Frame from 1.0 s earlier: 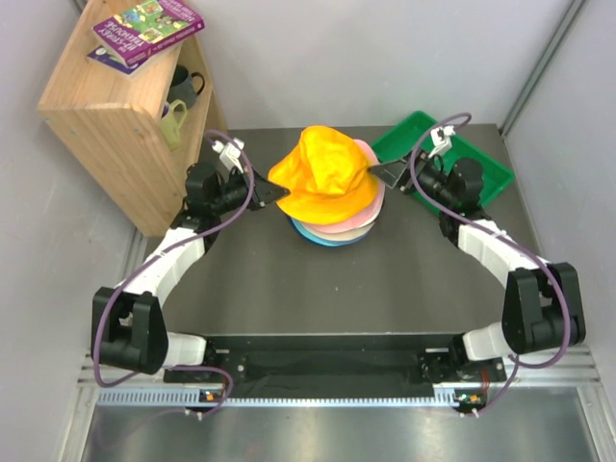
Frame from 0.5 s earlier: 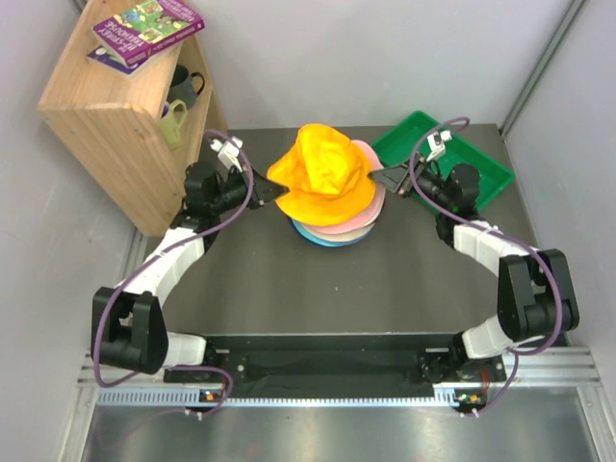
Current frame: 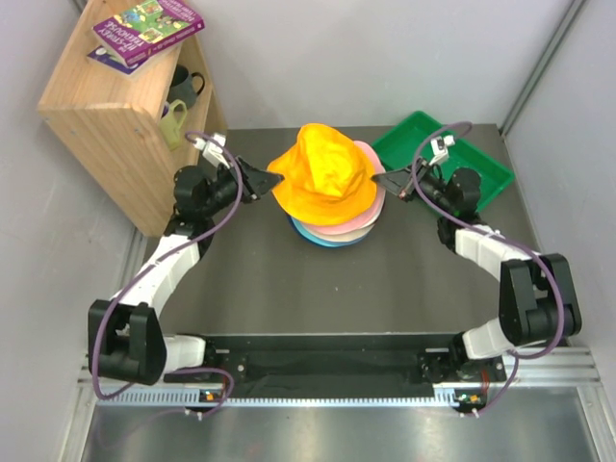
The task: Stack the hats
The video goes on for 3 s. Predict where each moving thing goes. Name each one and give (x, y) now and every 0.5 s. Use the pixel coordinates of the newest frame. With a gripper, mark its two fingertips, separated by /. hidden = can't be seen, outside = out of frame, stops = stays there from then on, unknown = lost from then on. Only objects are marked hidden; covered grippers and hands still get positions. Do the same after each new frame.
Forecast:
yellow bucket hat: (322, 175) (331, 170) (337, 172) (339, 185) stops
robot's left gripper: (275, 178)/(282, 176) (282, 168)/(282, 168) (289, 169)/(289, 169) (294, 185)/(294, 185) (293, 190)/(293, 190) (249, 196)/(273, 189) (212, 214)/(242, 207)
robot's right gripper: (373, 177)/(373, 177) (379, 174)/(379, 174) (390, 177)/(390, 177) (391, 189)/(391, 189) (391, 188)/(391, 188) (407, 190)/(429, 194) (432, 205)/(462, 211)

